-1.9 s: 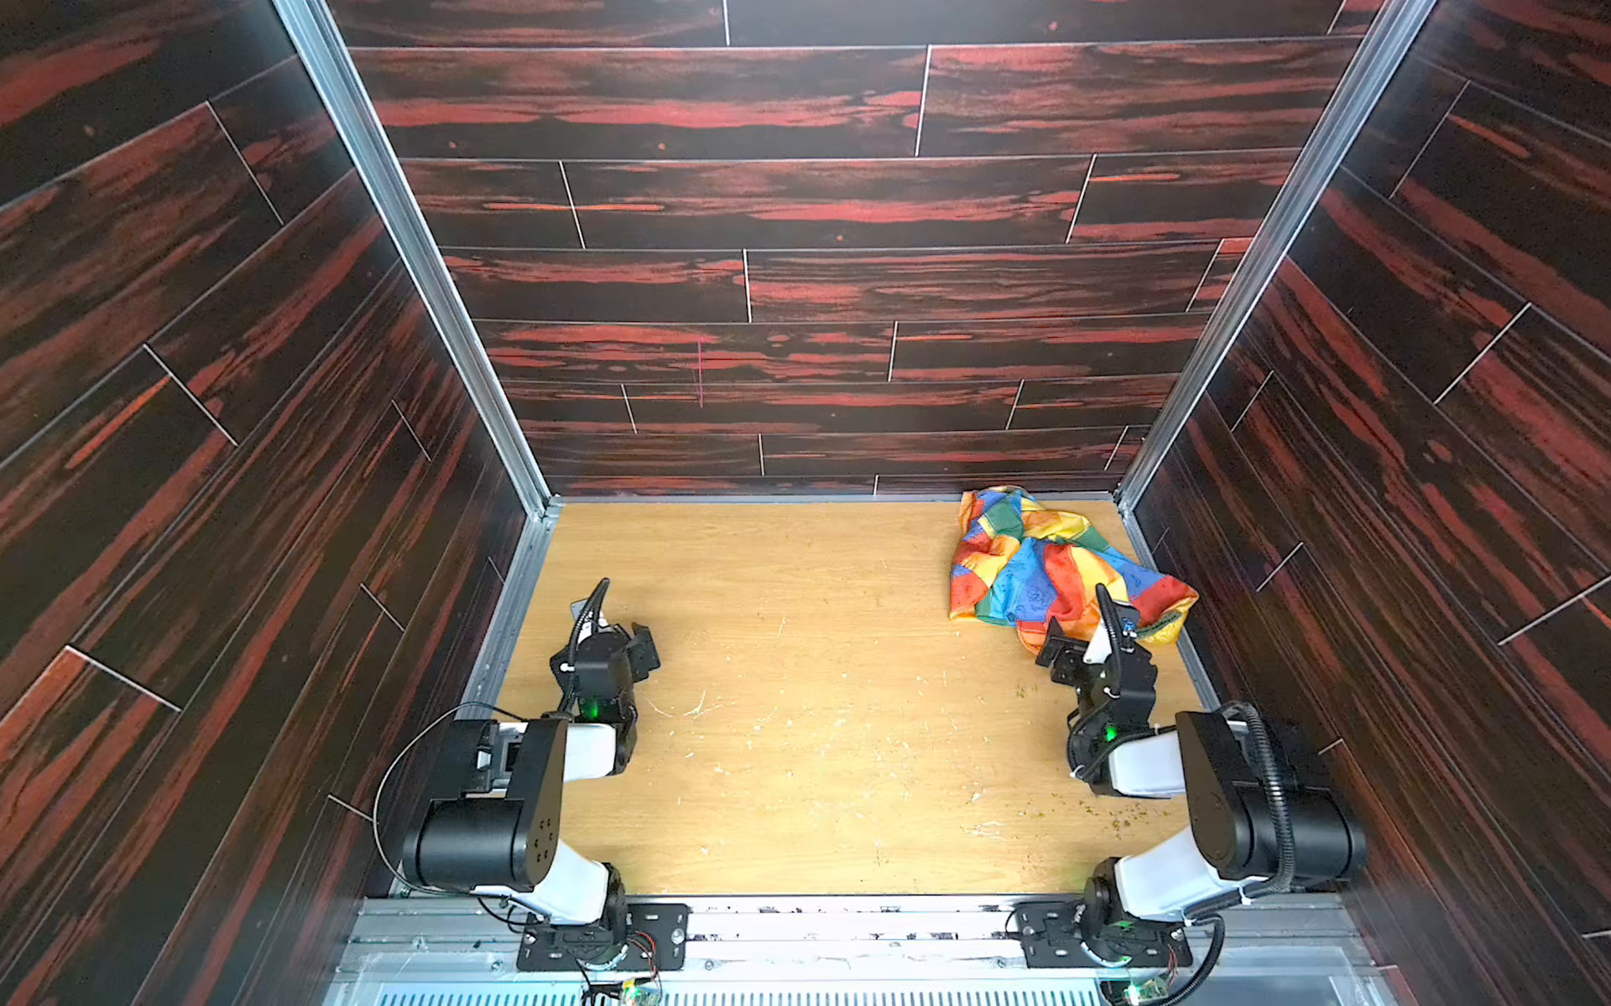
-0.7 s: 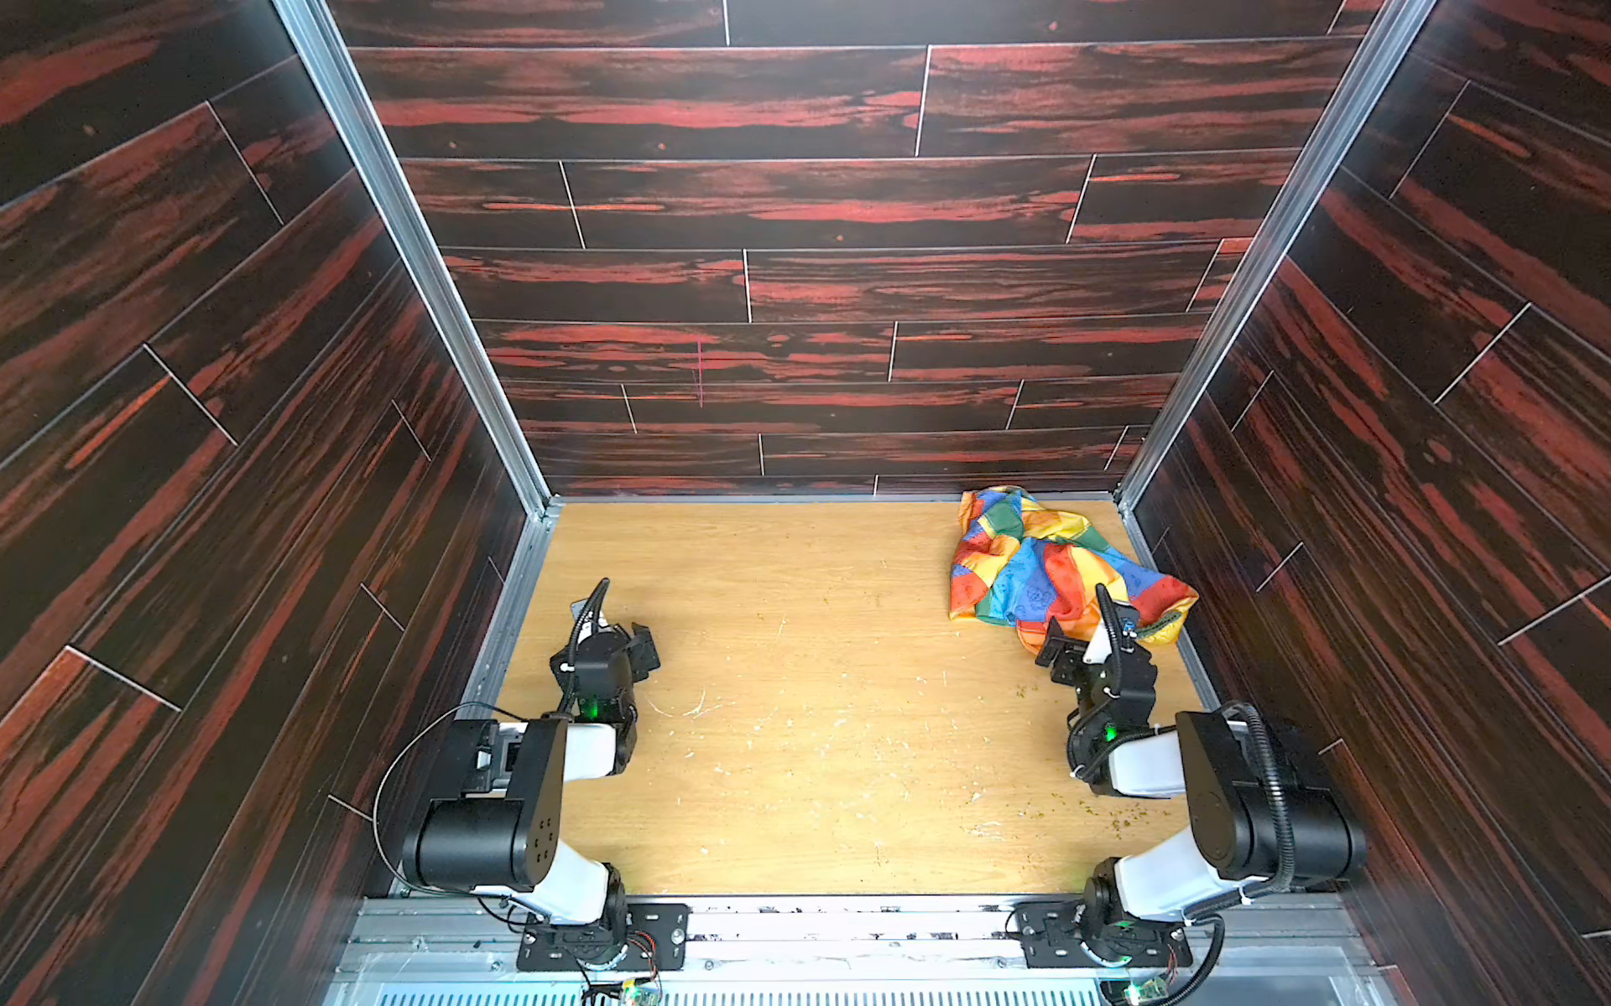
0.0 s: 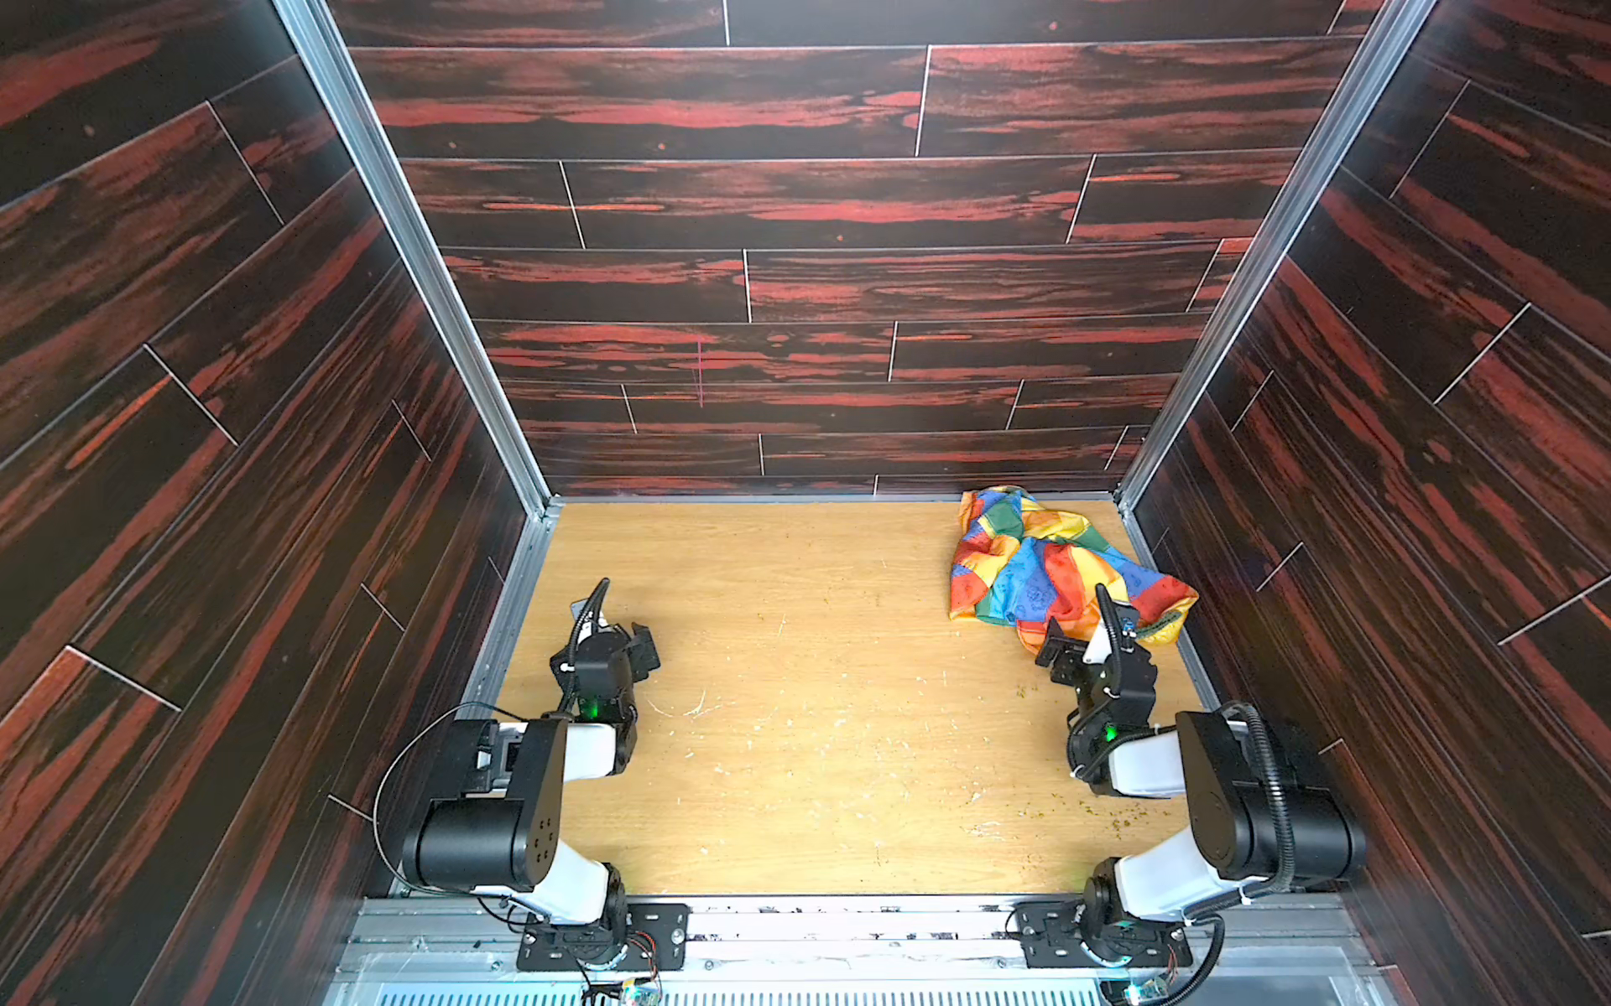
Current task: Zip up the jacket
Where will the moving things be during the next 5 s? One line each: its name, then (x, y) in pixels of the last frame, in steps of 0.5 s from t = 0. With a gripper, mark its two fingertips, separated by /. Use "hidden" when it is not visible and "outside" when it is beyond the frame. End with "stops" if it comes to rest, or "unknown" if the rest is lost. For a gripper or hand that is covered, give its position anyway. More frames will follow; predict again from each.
rainbow striped jacket: (1060, 578) (1060, 578) (1060, 578) (1060, 578) (1060, 578) (1060, 578) (1060, 578) (1045, 582) (936, 610) (861, 632) (845, 640)
robot's left gripper: (572, 647)/(632, 628) (572, 647)/(632, 628) (572, 647)/(632, 628) (572, 647)/(632, 628) (540, 631)/(604, 604) (545, 613)/(594, 571) (667, 675)/(708, 642) (688, 712)/(728, 682) (693, 694)/(736, 665) (683, 682)/(731, 653) (698, 668)/(746, 641)
robot's right gripper: (1053, 620)/(1115, 632) (1053, 620)/(1115, 632) (1053, 620)/(1115, 632) (1056, 619)/(1118, 633) (1078, 616)/(1143, 635) (1084, 536)/(1129, 557) (1000, 540)/(1027, 558) (987, 549)/(988, 550) (860, 572)/(860, 572) (831, 589)/(834, 589) (894, 605)/(920, 609)

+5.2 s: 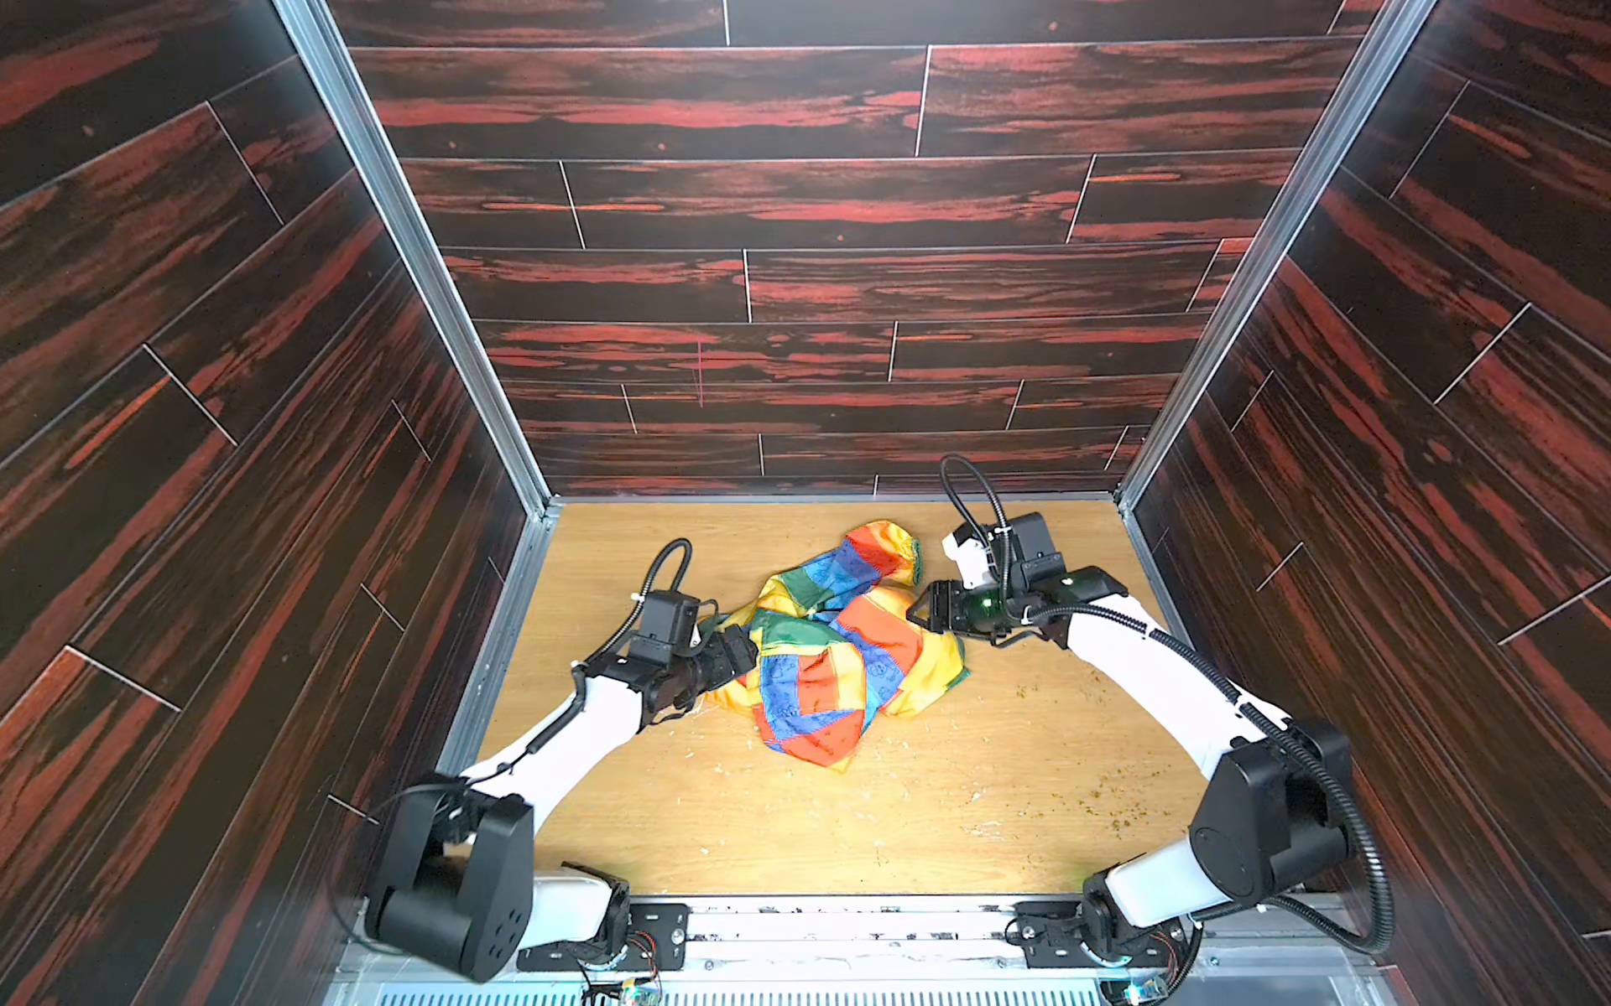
rainbow striped jacket: (838, 644) (838, 644) (841, 614) (929, 548) (889, 568) (675, 538) (699, 583) (773, 651) (846, 629) stops
robot's left gripper: (709, 677)/(756, 650) (759, 652)/(782, 639) (739, 560)/(741, 559) (662, 473)/(664, 472) (576, 440)/(578, 439) (343, 274)/(346, 272) (303, 207)/(307, 204) (683, 342)/(686, 341) (766, 400)/(780, 393) (715, 454)/(762, 426) (605, 477)/(655, 438)
robot's right gripper: (907, 615)/(939, 620) (894, 620)/(910, 625) (965, 518)/(966, 518) (1081, 398)/(1082, 398) (1084, 388)/(1084, 389) (983, 442)/(983, 443) (781, 540)/(782, 541) (944, 613)/(945, 613) (1016, 560)/(1026, 588) (935, 583)/(961, 602) (780, 676)/(815, 678)

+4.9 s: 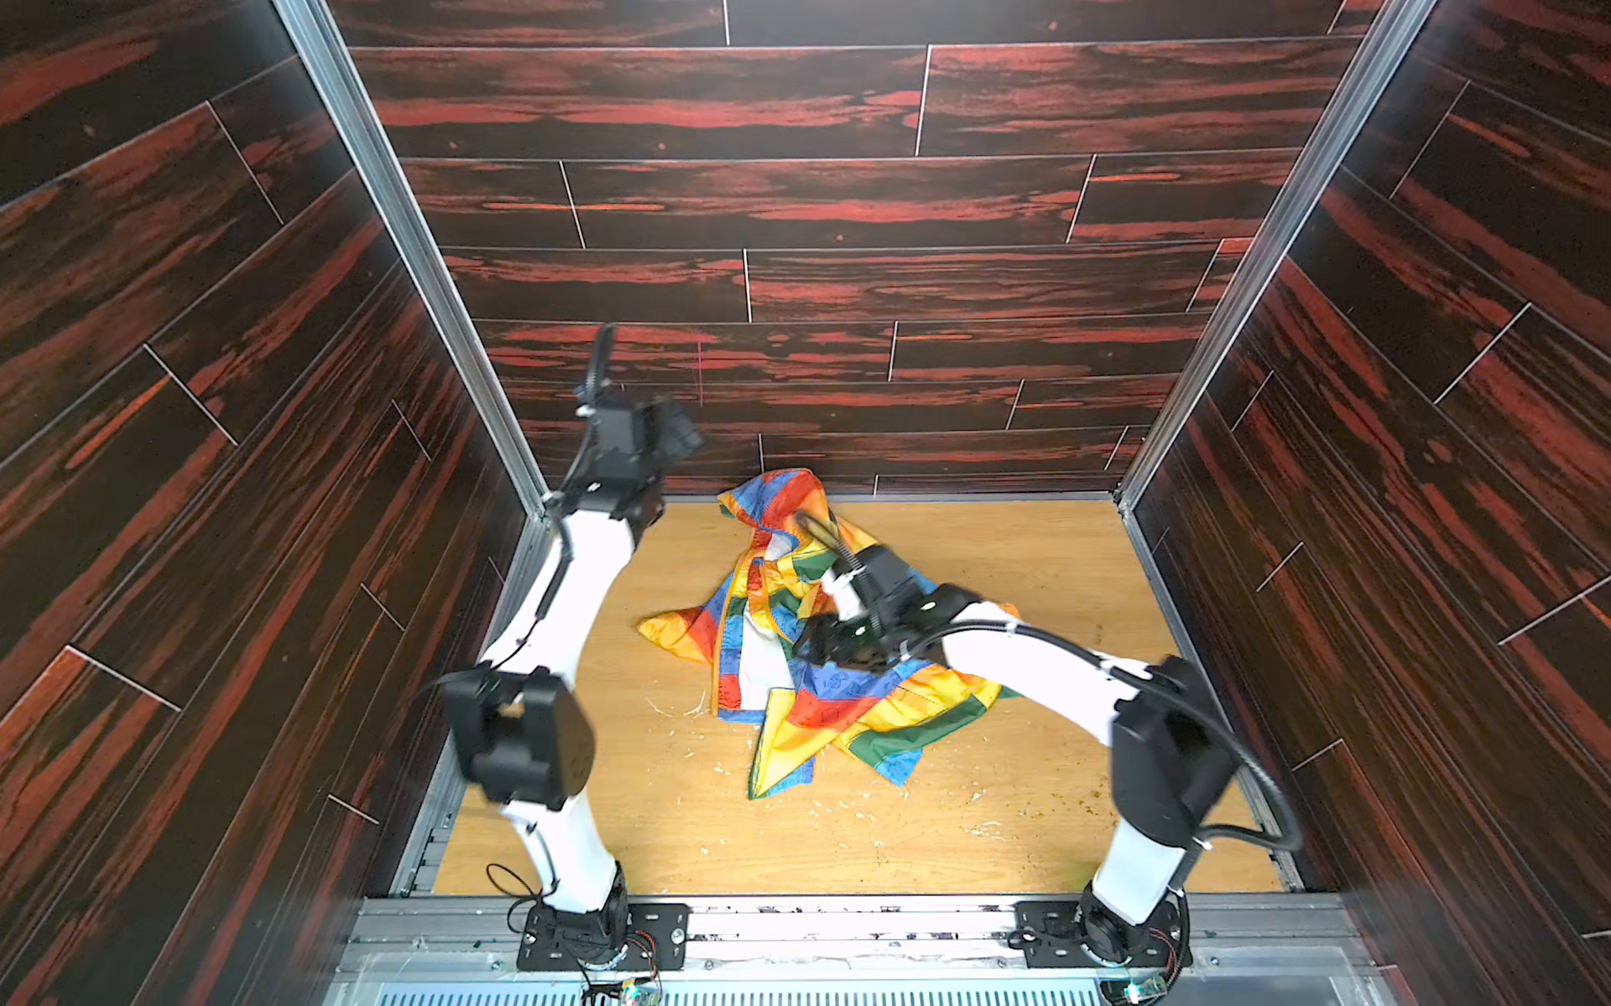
rainbow striped jacket: (846, 639) (846, 639) (848, 634) (871, 629) (873, 631) (873, 631) (873, 631) (872, 631) (866, 629) (876, 652) (876, 654)
robot's left gripper: (630, 452)/(681, 415) (614, 607)/(659, 569) (645, 616)/(689, 581) (694, 616)/(741, 589) (718, 616)/(765, 591) (778, 595)/(821, 578) (801, 594)/(844, 579) (825, 586)/(838, 581) (844, 539)/(846, 539) (800, 575)/(833, 564) (731, 620)/(773, 604)
robot's right gripper: (795, 651)/(829, 655) (790, 705)/(804, 704) (870, 603)/(871, 604) (993, 537)/(1013, 547) (941, 603)/(980, 610) (888, 755)/(930, 745) (905, 759)/(919, 756) (909, 746)/(910, 746) (894, 731)/(895, 731) (889, 721)/(918, 725) (901, 718)/(930, 725)

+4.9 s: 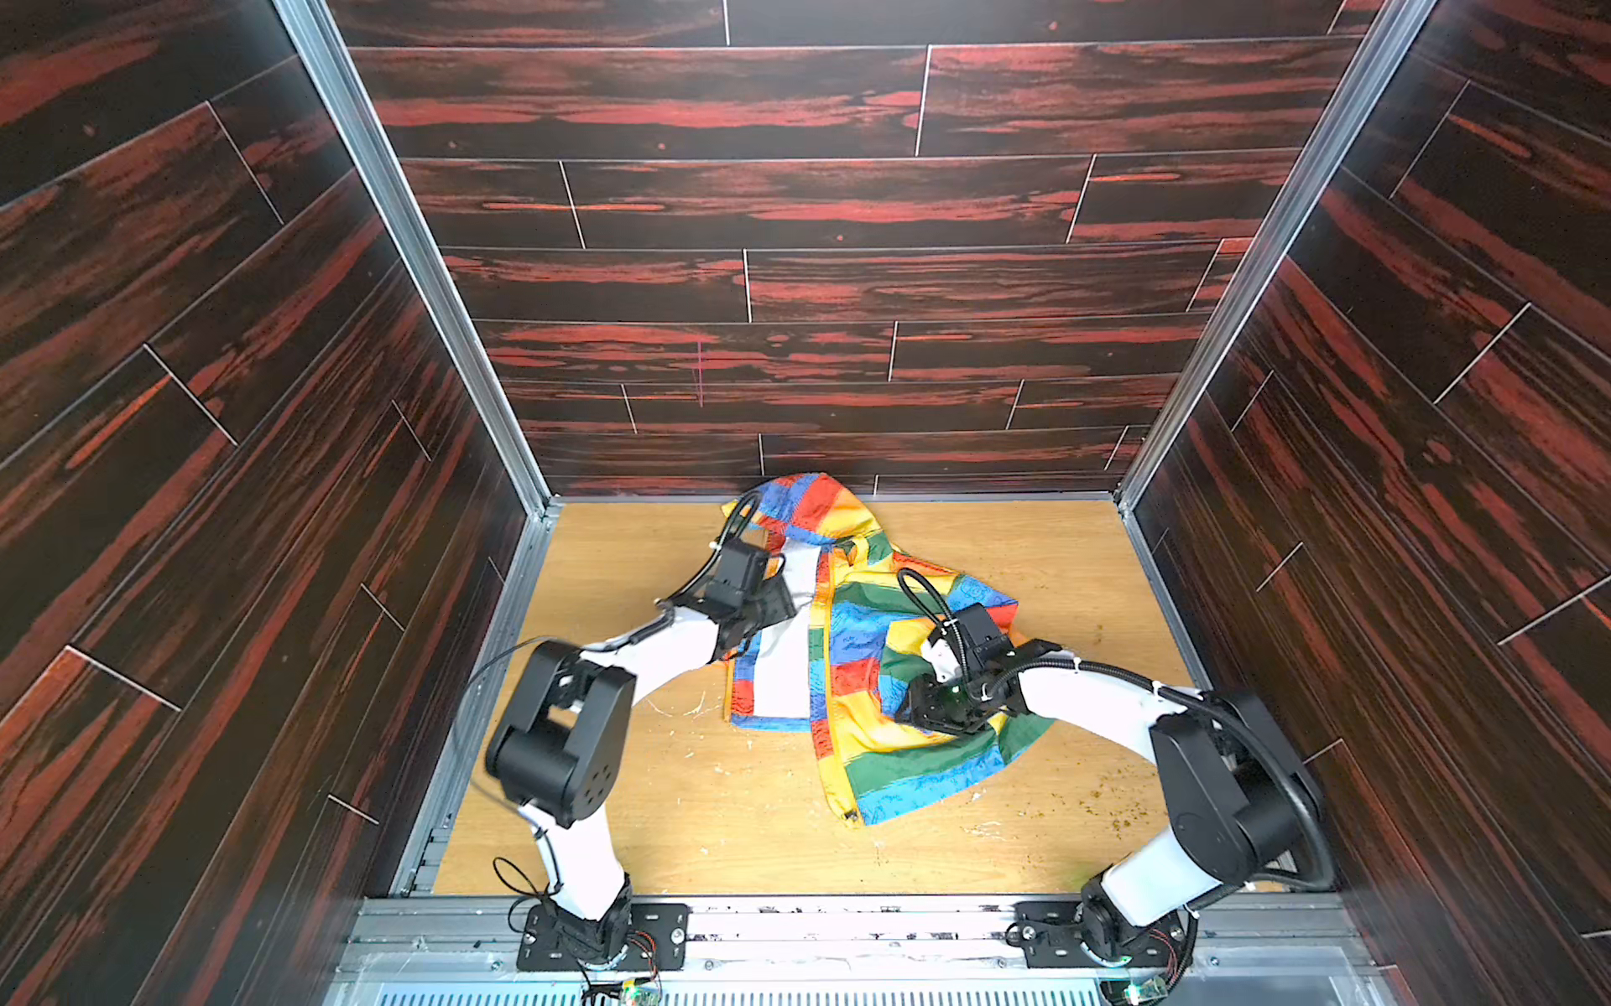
robot's left gripper: (749, 609)/(788, 594) (699, 676)/(742, 657) (723, 706)/(751, 693) (740, 704)/(742, 703) (727, 703)/(729, 702) (691, 719)/(693, 718) stops
robot's right gripper: (897, 719)/(925, 725) (892, 672)/(924, 681) (867, 570)/(901, 578) (848, 546)/(882, 551) (890, 543)/(891, 544) (943, 534)/(944, 534) (912, 535)/(947, 542) (855, 637)/(894, 633) (833, 713)/(871, 703) (870, 734)/(871, 733) (932, 728)/(933, 728)

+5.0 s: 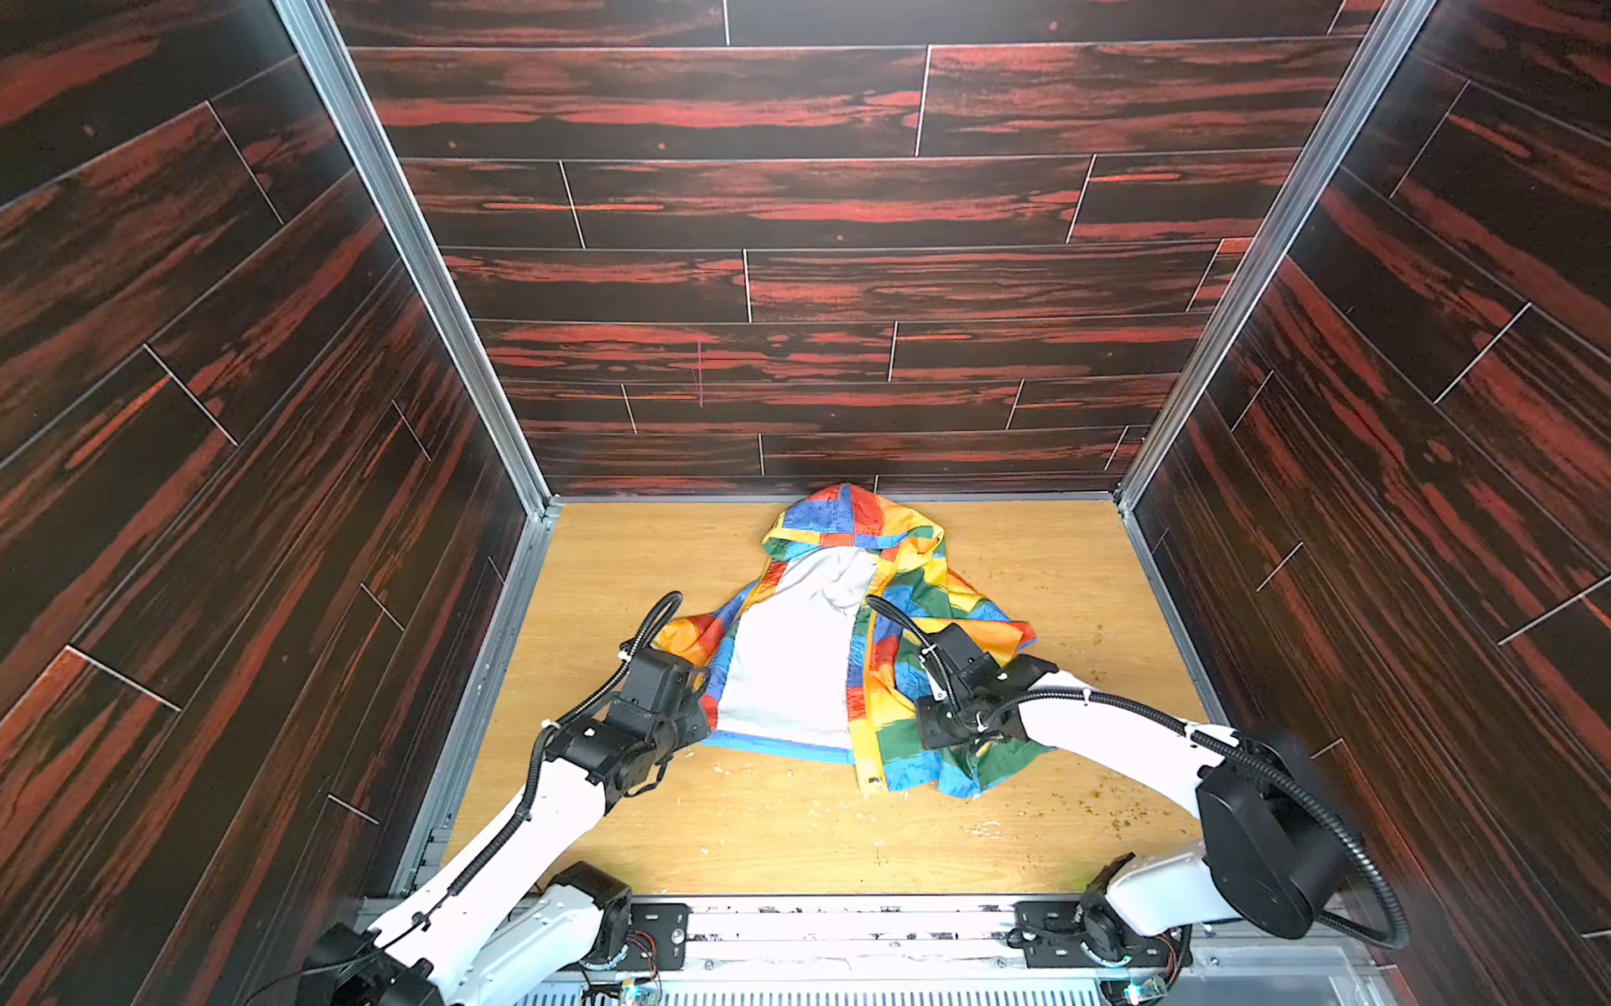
robot's left gripper: (685, 714)/(687, 713) (715, 718)/(717, 717) (823, 701)/(825, 701) (907, 742)/(933, 743) (817, 665)/(868, 661) (747, 602)/(784, 587) (751, 570)/(788, 562) (784, 534)/(786, 533) (797, 457)/(799, 455) (826, 483)/(843, 456) (767, 511)/(811, 485)
robot's right gripper: (932, 728)/(933, 728) (888, 705)/(932, 698) (864, 654)/(900, 662) (928, 675)/(963, 691) (912, 681)/(942, 691) (876, 718)/(912, 720) (879, 726)/(917, 728) (887, 730)/(902, 730) (888, 725)/(889, 725) (873, 748)/(874, 747) (868, 747)/(870, 746)

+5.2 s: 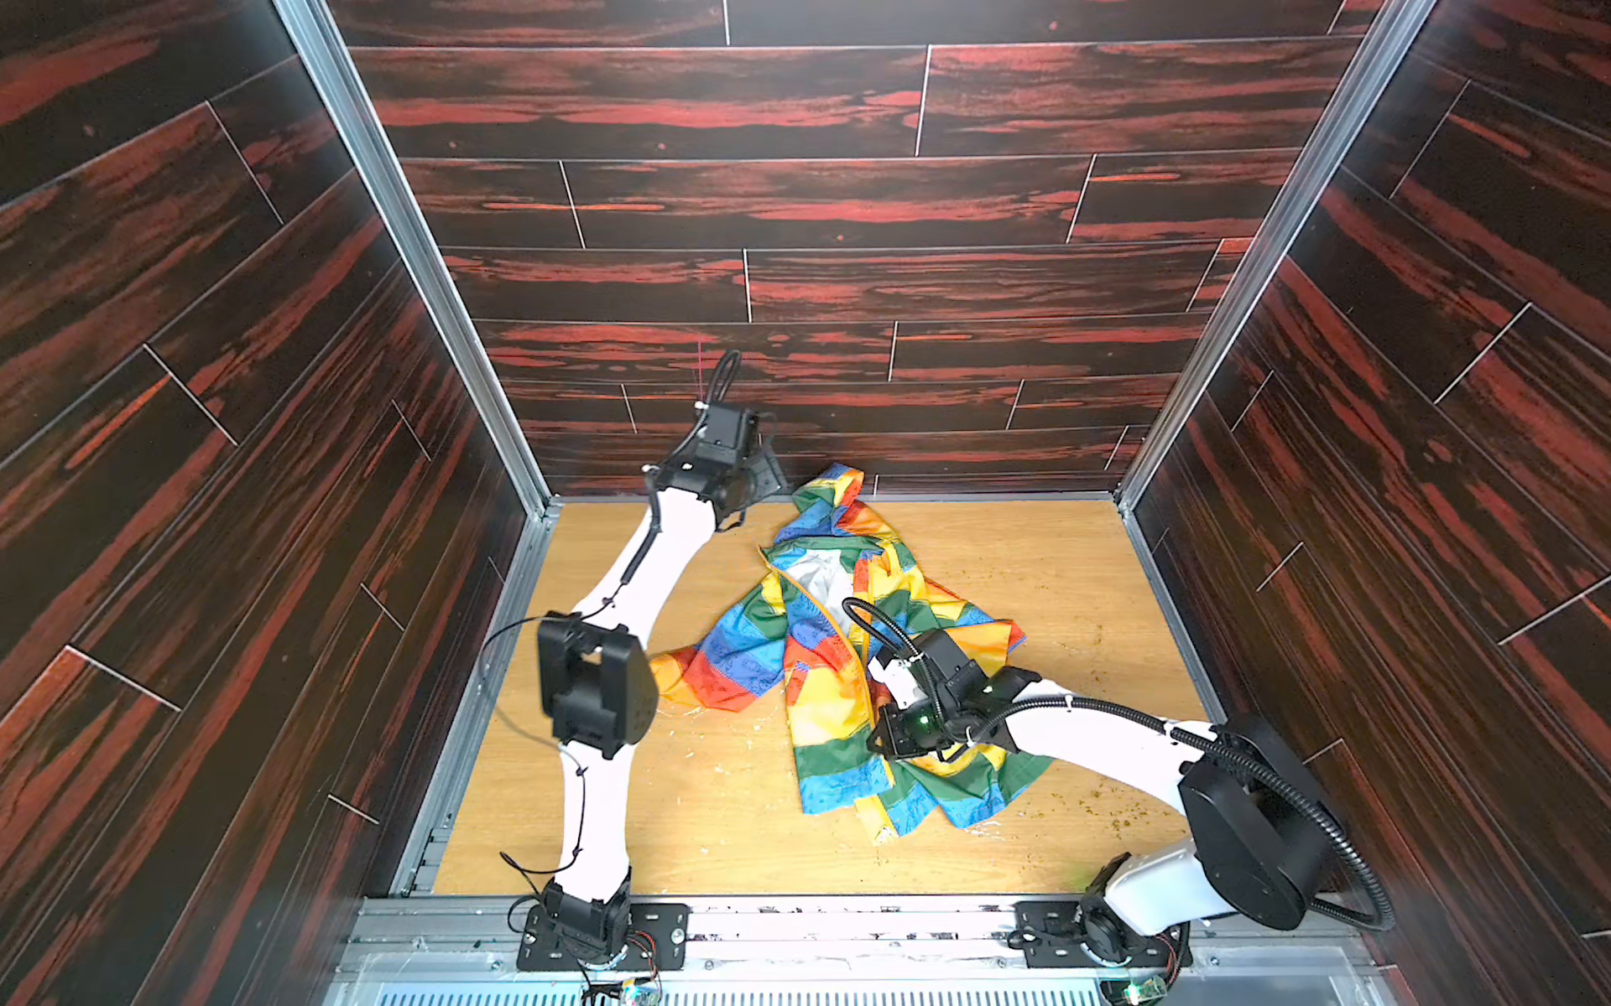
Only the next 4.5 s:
robot's left gripper: (732, 493)/(772, 473) (733, 569)/(764, 552) (754, 565)/(770, 554) (763, 536)/(765, 534) (766, 542)/(767, 540) (767, 542)/(769, 540) (768, 542)/(770, 541) (761, 525)/(763, 523) (787, 478)/(789, 477) (839, 547)/(841, 545)
robot's right gripper: (869, 746)/(870, 746) (869, 745)/(870, 745) (868, 745)/(870, 744) (852, 737)/(869, 735) (845, 747)/(866, 744) (836, 740)/(859, 734) (849, 753)/(863, 750) (835, 760)/(836, 759) (798, 752)/(799, 752) (832, 783)/(833, 783)

